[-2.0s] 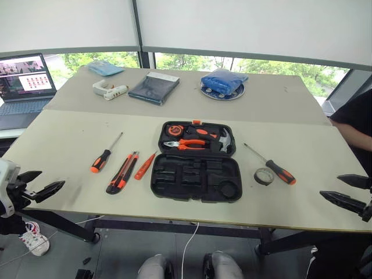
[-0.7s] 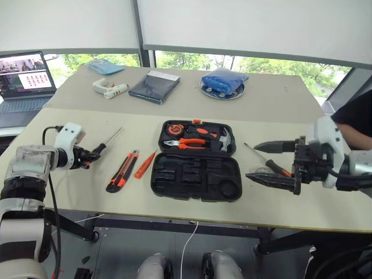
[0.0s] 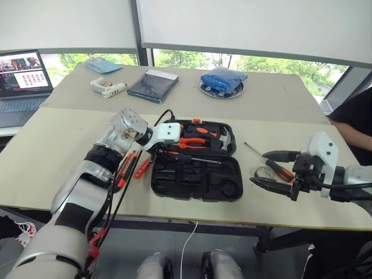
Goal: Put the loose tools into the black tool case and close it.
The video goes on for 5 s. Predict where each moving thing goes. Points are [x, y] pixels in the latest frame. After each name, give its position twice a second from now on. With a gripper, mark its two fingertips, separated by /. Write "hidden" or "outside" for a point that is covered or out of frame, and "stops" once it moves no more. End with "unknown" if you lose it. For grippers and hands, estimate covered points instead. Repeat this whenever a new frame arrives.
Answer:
black and orange screwdriver: [274, 166] [274, 166] [274, 166] [274, 166] [274, 166] [274, 166] [274, 166] [273, 164] [248, 160] [201, 161] [201, 163]
left gripper: [178, 155]/[176, 161] [181, 156]/[178, 163] [188, 152]/[186, 156] [188, 155]/[186, 159] [191, 155]/[189, 158] [193, 154]/[191, 158] [192, 144]/[189, 157] [180, 137]/[179, 162] [164, 146]/[165, 170] [151, 152]/[150, 177] [151, 149]/[151, 175]
right gripper: [262, 155]/[250, 179] [264, 154]/[249, 177] [263, 155]/[248, 177] [262, 158]/[248, 180] [264, 156]/[249, 177] [266, 155]/[250, 176] [282, 161]/[265, 178] [299, 169]/[285, 177] [266, 166]/[260, 173] [220, 159]/[217, 168] [213, 159]/[211, 167]

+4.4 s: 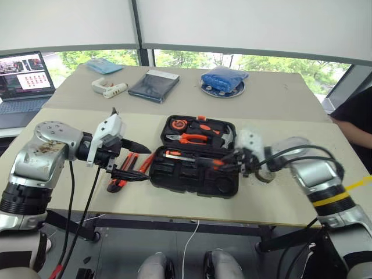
left gripper: [151, 152]/[150, 177] [151, 150]/[151, 175] [151, 147]/[152, 173] [151, 145]/[152, 170] [148, 148]/[150, 172] [146, 148]/[149, 171] [138, 148]/[146, 167] [127, 149]/[143, 161] [131, 152]/[145, 162] [139, 157]/[149, 164] [148, 156]/[151, 160]
right gripper: [221, 159]/[219, 169] [215, 159]/[212, 167] [208, 159]/[206, 166] [204, 158]/[202, 164] [199, 156]/[198, 159] [198, 159]/[197, 162] [200, 157]/[197, 168] [202, 153]/[196, 174] [206, 152]/[197, 177] [210, 152]/[199, 177] [213, 157]/[203, 181]

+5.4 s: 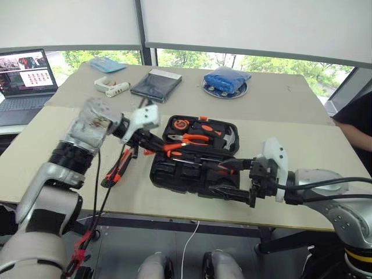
orange voltage tester pen: [166, 148] [173, 160] [175, 165] [174, 165] [173, 166] [172, 166] [172, 168] [171, 170] [173, 172] stops
left gripper: [167, 145]/[164, 152] [174, 157]/[171, 164] [177, 161]/[173, 169] [176, 161]/[172, 167] [174, 161]/[172, 164] [171, 161]/[169, 164] [170, 162]/[169, 165] [170, 163]/[168, 166] [172, 166]/[170, 169] [176, 164]/[175, 167] [175, 168]/[174, 171]

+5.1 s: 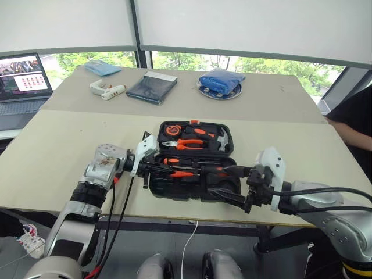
orange and black utility knife: [119, 167] [119, 167] [119, 167] [117, 168] [150, 153] [183, 180] [189, 187] stops
left gripper: [175, 170]/[174, 173] [175, 167]/[174, 170] [123, 162]/[135, 171] [108, 165]/[124, 171] [145, 150]/[149, 161] [175, 177]/[176, 188] [183, 183]/[183, 192] [188, 181]/[185, 187] [186, 180]/[183, 185] [186, 180]/[183, 185] [183, 169]/[181, 181]
right gripper: [221, 169]/[208, 189] [219, 167]/[206, 188] [204, 158]/[195, 182] [197, 159]/[190, 185] [209, 169]/[201, 195] [223, 176]/[212, 200] [226, 176]/[215, 200] [227, 174]/[214, 197] [233, 174]/[219, 196] [242, 174]/[227, 194] [255, 172]/[240, 190]

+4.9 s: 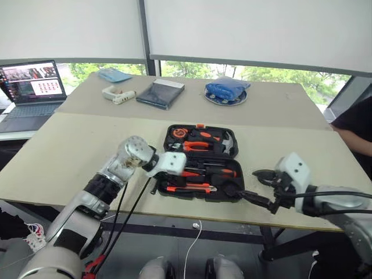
black and orange screwdriver: [194, 163] [194, 163] [194, 163] [194, 163] [194, 163] [194, 163] [188, 166] [187, 181] [188, 180] [187, 180] [188, 172]
black and orange screwdriver: [209, 171] [209, 171] [209, 171] [209, 171] [209, 171] [209, 171] [204, 173] [203, 189] [204, 189] [203, 189] [204, 179]
orange voltage tester pen: [180, 174] [180, 174] [180, 174] [180, 174] [180, 174] [180, 174] [174, 177] [172, 194] [172, 193] [172, 193] [173, 182]
orange and black utility knife: [190, 189] [190, 189] [190, 189] [190, 189] [190, 189] [190, 189] [184, 191] [182, 210] [182, 210] [181, 210] [183, 196]
roll of black tape: [268, 178] [268, 178] [265, 176] [239, 177] [231, 188] [232, 191] [228, 192] [228, 213] [229, 213] [228, 213] [229, 198]
black tool case: [201, 164] [201, 164] [201, 164] [201, 164] [201, 164] [201, 164] [195, 166] [194, 183] [194, 183] [194, 182] [195, 167]
left gripper: [184, 177]/[181, 185] [181, 141]/[177, 166] [180, 141]/[177, 166] [181, 152]/[176, 178] [179, 156]/[174, 182] [151, 164]/[150, 171] [151, 170]/[149, 173] [148, 187]/[146, 191] [159, 158]/[157, 161] [162, 146]/[161, 149] [161, 138]/[159, 141]
right gripper: [252, 173]/[237, 192] [270, 165]/[255, 179] [262, 173]/[255, 179] [234, 178]/[229, 183] [227, 186]/[223, 199] [244, 169]/[243, 174] [239, 174]/[239, 177] [241, 191]/[241, 194] [242, 158]/[231, 163] [237, 151]/[231, 156] [236, 148]/[235, 152]

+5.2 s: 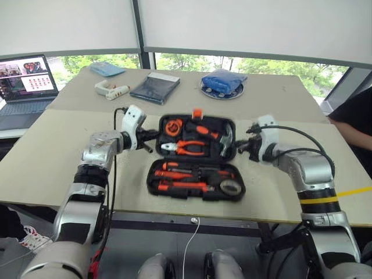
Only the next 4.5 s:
black tool case: [196, 158] [197, 148] [197, 152] [196, 155] [194, 155] [193, 154] [196, 153] [214, 166] [214, 166] [213, 173]
left gripper: [160, 133]/[159, 136] [157, 122]/[156, 125] [151, 126]/[151, 128] [168, 124]/[167, 126] [175, 125]/[174, 128] [168, 134]/[167, 137] [164, 127]/[163, 130] [171, 153]/[170, 156] [173, 131]/[171, 134] [177, 163]/[174, 167]
right gripper: [237, 142]/[237, 146] [237, 147]/[236, 151] [235, 171]/[233, 175] [223, 185]/[222, 188] [220, 183]/[219, 185] [230, 182]/[229, 184] [220, 183]/[220, 185] [232, 193]/[231, 195] [246, 189]/[245, 192] [246, 178]/[245, 181]

